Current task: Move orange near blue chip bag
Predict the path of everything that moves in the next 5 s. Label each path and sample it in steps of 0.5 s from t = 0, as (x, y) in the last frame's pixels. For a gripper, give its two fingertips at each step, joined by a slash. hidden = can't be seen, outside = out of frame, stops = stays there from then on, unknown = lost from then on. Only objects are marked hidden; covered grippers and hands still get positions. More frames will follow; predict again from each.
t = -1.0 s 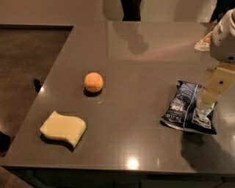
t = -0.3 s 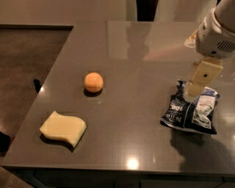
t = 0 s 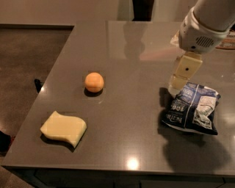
orange: (94, 82) (94, 82) (94, 82) (94, 82) (94, 82) (94, 82) (101, 79) (111, 75) (121, 70) (148, 70) (161, 76)
robot gripper: (174, 93)/(172, 42) (149, 86)/(150, 43) (127, 86)/(128, 47) (114, 92)/(114, 55) (103, 96)/(103, 62) (94, 99)/(94, 68) (98, 94)/(98, 68) (107, 86)/(108, 66) (117, 78)/(119, 64) (143, 77)/(145, 63) (157, 84)/(158, 70)

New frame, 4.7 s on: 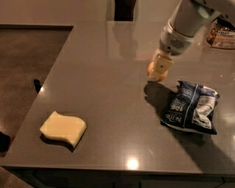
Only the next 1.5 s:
orange: (158, 71) (163, 79) (163, 84) (163, 84)
robot gripper: (153, 79)/(154, 65) (159, 86)/(159, 72) (159, 91)/(160, 76) (158, 92)/(160, 77)

